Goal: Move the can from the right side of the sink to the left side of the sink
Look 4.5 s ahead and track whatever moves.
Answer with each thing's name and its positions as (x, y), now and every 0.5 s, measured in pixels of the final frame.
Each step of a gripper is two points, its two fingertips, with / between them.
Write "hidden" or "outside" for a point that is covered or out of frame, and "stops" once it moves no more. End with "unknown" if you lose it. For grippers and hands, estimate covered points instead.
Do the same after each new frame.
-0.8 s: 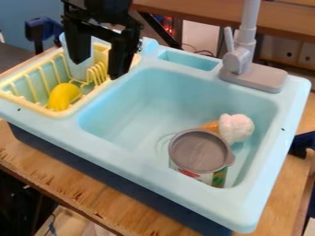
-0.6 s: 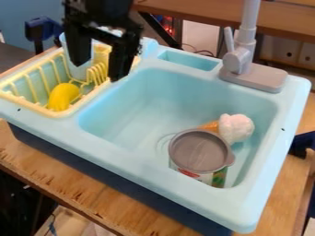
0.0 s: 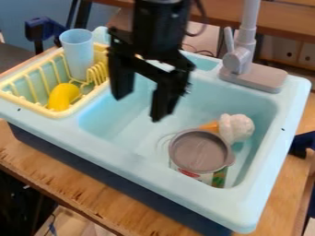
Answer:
food can with gray lid: (199, 162) (199, 162) (199, 162) (199, 162) (199, 162) (196, 160) (193, 158) (178, 150) (155, 136) (132, 125)
black robot gripper: (121, 98)/(157, 121) (178, 123)/(216, 154) (194, 140)/(231, 176) (196, 144)/(231, 182) (191, 141)/(224, 178) (184, 141)/(215, 176) (179, 144)/(210, 178) (164, 135)/(193, 168) (140, 116)/(169, 147) (119, 94)/(147, 125)

